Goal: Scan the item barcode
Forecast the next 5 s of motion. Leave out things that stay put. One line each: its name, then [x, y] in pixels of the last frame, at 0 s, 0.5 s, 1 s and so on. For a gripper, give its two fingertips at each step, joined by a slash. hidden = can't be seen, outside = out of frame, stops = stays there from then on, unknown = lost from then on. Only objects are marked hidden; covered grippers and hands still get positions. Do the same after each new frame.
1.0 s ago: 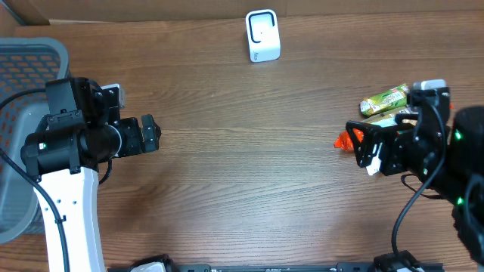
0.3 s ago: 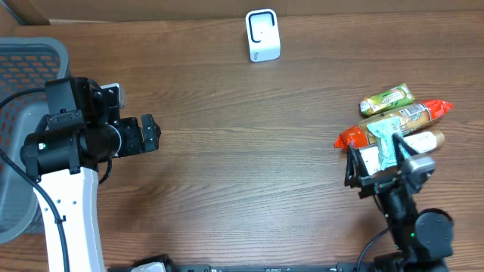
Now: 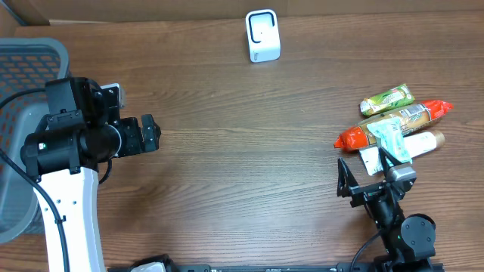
robot's left gripper: [113, 141]/[155, 132] [113, 141]/[155, 132] [113, 141]/[155, 132] [111, 142]/[153, 133] [114, 137]/[160, 136] [148, 147]/[190, 158] [154, 156]/[194, 166] stops

